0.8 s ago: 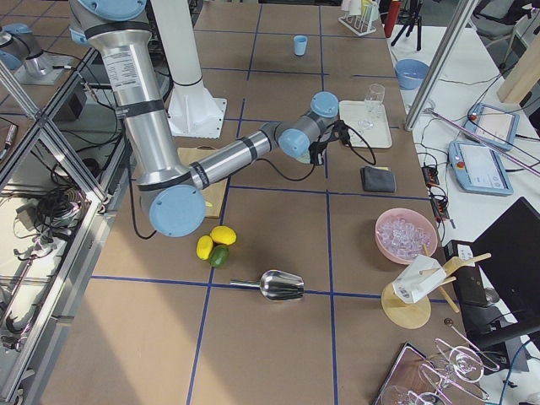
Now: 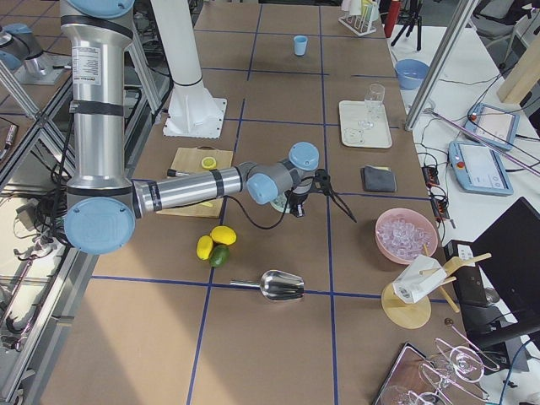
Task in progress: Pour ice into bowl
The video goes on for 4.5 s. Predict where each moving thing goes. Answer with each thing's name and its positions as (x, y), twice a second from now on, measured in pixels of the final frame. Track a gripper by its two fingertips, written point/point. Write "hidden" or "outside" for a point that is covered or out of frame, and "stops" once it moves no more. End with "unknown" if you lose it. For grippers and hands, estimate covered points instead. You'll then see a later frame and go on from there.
pale green bowl: (285, 199) (283, 212) (282, 220) hidden hidden hidden hidden (282, 220) stops
robot's right gripper: (292, 213)/(293, 214) (290, 230)/(291, 231) (292, 228)/(296, 236) (304, 234)/(310, 257) (297, 258)/(302, 287) (286, 267)/(286, 298) (279, 268)/(280, 299) (277, 266)/(277, 297) stops

